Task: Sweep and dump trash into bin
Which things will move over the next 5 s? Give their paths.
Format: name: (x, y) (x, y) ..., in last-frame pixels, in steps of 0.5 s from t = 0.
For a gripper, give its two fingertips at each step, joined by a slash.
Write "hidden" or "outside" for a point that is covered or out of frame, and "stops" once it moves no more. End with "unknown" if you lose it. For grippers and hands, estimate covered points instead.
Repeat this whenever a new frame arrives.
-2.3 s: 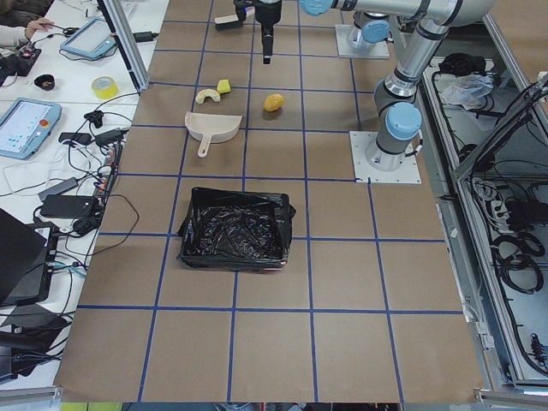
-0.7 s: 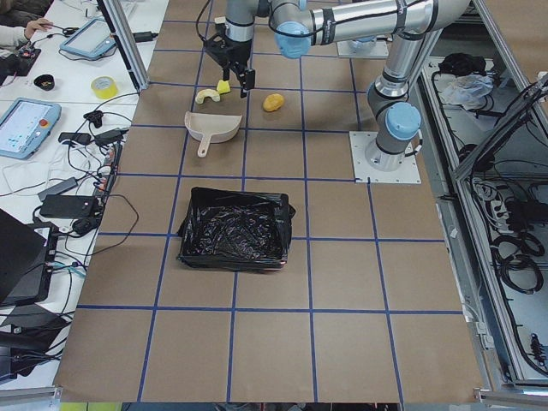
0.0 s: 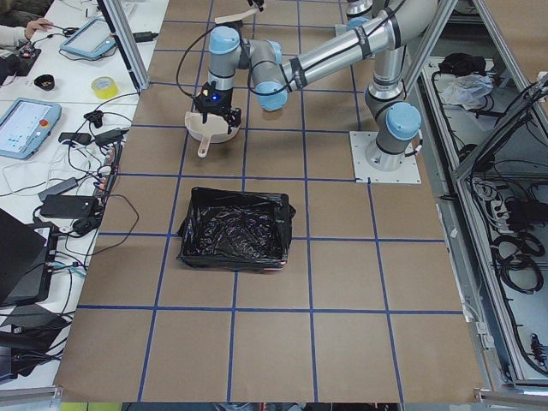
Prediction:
beige hand brush with black bristles: (235, 20) (235, 20) (235, 20) (237, 20) (238, 21) (232, 14) (234, 29) (237, 48) (240, 66) (237, 70) (234, 75)
robot's left gripper: (228, 133)/(206, 124) (214, 146)/(190, 139) (212, 149)/(189, 144) (211, 149)/(189, 144) (210, 150)/(192, 147) (204, 146)/(196, 144) (204, 140)/(196, 138) (205, 138)/(197, 136) (205, 141)/(197, 140) (204, 142)/(196, 140) (201, 143)/(193, 141)
robot's right gripper: (261, 13)/(252, 8) (264, 14)/(255, 9) (264, 14)/(257, 10) (261, 12)/(258, 10) (260, 10)/(257, 8) (257, 6)/(255, 3) (260, 20)/(260, 17) (267, 46)/(267, 42) (266, 70)/(268, 66) (266, 84)/(268, 80) (262, 86)/(265, 82)

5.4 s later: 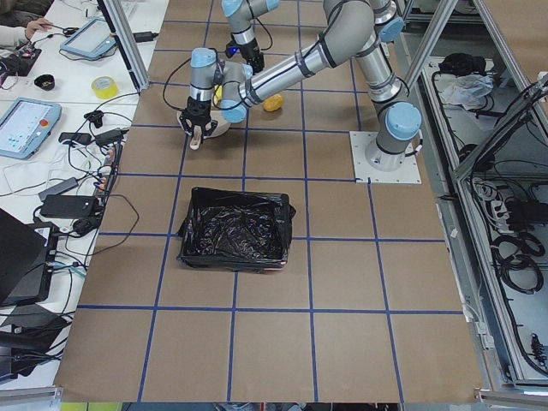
beige dustpan: (205, 125) (205, 124) (205, 123) (205, 122) (205, 120) (207, 120) (210, 121) (221, 121) (244, 125) (256, 127) (264, 128)
beige hand brush with black bristles: (231, 78) (223, 86) (219, 90) (219, 90) (219, 90) (231, 64) (248, 45) (272, 43) (289, 57) (295, 68) (298, 77)
yellow sponge piece: (221, 91) (217, 97) hidden hidden hidden hidden (199, 116) (204, 116) hidden hidden (250, 122)
robot's left gripper: (201, 143)/(193, 142) (201, 144)/(193, 142) (201, 140)/(193, 138) (202, 139)/(194, 137) (201, 138)/(193, 136) (202, 137)/(193, 135) (207, 138)/(199, 136) (215, 139)/(207, 137) (237, 145)/(229, 143) (259, 147)/(251, 145) (264, 147)/(256, 145)
robot's right gripper: (260, 86)/(263, 82) (252, 93)/(254, 90) (247, 101)/(249, 98) (246, 105)/(248, 103) (250, 94)/(251, 91) (251, 72)/(253, 69) (271, 41)/(272, 37) (301, 41)/(302, 37) (319, 54)/(319, 50) (327, 72)/(327, 67) (325, 77)/(326, 73)

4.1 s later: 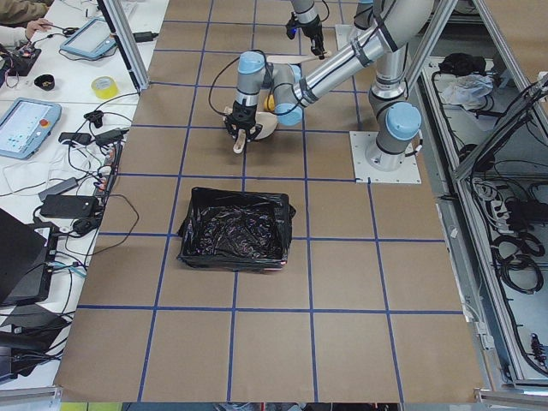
beige dustpan: (250, 126) (259, 127) (264, 128) (262, 128) (259, 128) (259, 126) (258, 124) (256, 122) (249, 123) (240, 126) (230, 129)
beige hand brush with black bristles: (293, 61) (296, 70) (297, 79) (292, 84) (287, 90) (275, 99) (266, 100) (261, 82) (253, 61) (244, 40) (235, 19)
robot's left gripper: (244, 146)/(236, 144) (262, 147)/(254, 145) (264, 147)/(256, 146) (263, 147)/(255, 146) (263, 147)/(255, 146) (263, 146)/(255, 145) (261, 142)/(253, 141) (258, 141)/(250, 139) (257, 138)/(249, 136) (244, 125)/(235, 124) (226, 143)/(216, 142)
robot's right gripper: (322, 60)/(323, 56) (327, 73)/(327, 68) (325, 80)/(326, 75) (321, 87)/(323, 83) (318, 90)/(319, 86) (307, 102)/(308, 98) (297, 108)/(298, 105) (295, 89)/(296, 86) (284, 50)/(285, 46) (269, 19)/(270, 16) (259, 8)/(259, 5)

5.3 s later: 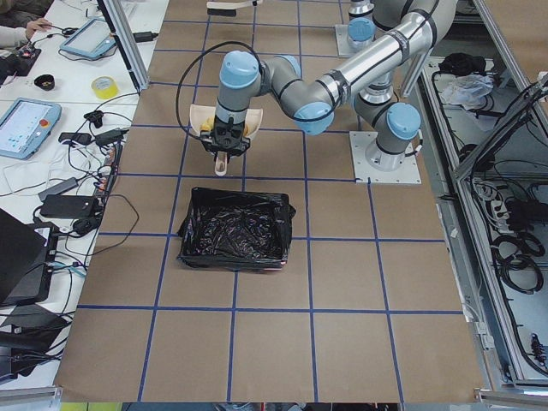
beige dustpan: (225, 130) (235, 169) (229, 195) (221, 212) (213, 202) (204, 192) (198, 180) (196, 166) (194, 151) (193, 138) (199, 127)
yellow sponge piece: (208, 128) (216, 163) hidden hidden hidden hidden (273, 246) stops
pale curved food piece: (218, 128) (224, 168) hidden hidden hidden hidden hidden hidden hidden (252, 213) (252, 213)
orange bread roll: (238, 131) (248, 172) (242, 200) (235, 222) hidden hidden hidden hidden hidden (263, 218) (263, 218)
robot's left gripper: (227, 163)/(216, 162) (229, 206)/(218, 203) (219, 240)/(208, 234) (189, 239)/(180, 229) (172, 219)/(167, 207) (173, 214)/(169, 202) (169, 202)/(168, 189) (167, 196)/(167, 182) (162, 176)/(157, 163) (160, 138)/(152, 128) (185, 123)/(176, 118)
robot's right gripper: (255, 7)/(255, 4) (254, 13)/(254, 10) (256, 15)/(256, 13) (257, 16)/(257, 13) (255, 16)/(257, 9) (252, 3)/outside outside outside outside outside outside

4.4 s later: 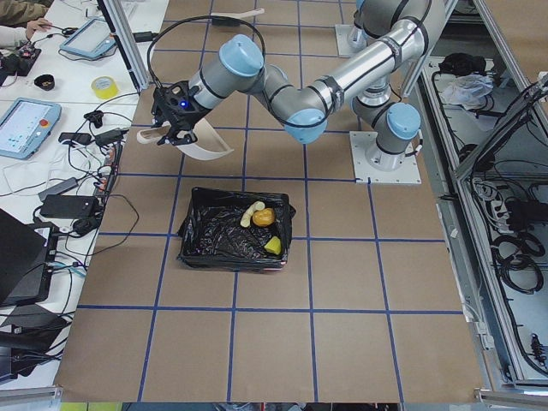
beige dustpan: (192, 140) (198, 129) (205, 118) (206, 118) (206, 123) (206, 127) (208, 130) (211, 130) stops
robot's left gripper: (159, 144)/(152, 133) (179, 123)/(170, 116) (201, 134)/(192, 132) (201, 147)/(192, 146) (202, 152)/(193, 151) (203, 151)/(194, 150) (206, 149)/(198, 148) (209, 150)/(201, 149) (210, 150)/(201, 149) (211, 144)/(198, 142) (208, 126)/(194, 118)

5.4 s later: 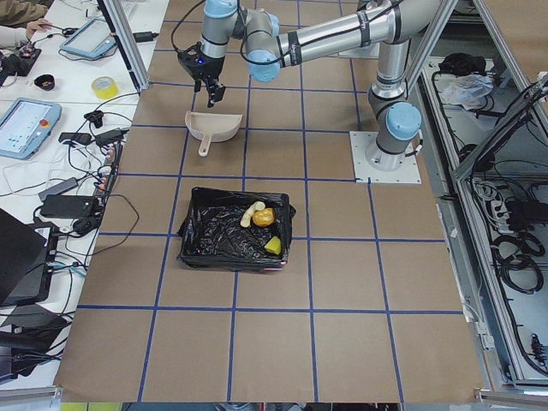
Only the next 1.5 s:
robot's left gripper: (210, 108)/(197, 93) (226, 76)/(221, 62) (255, 70)/(251, 52) (259, 71)/(259, 54)

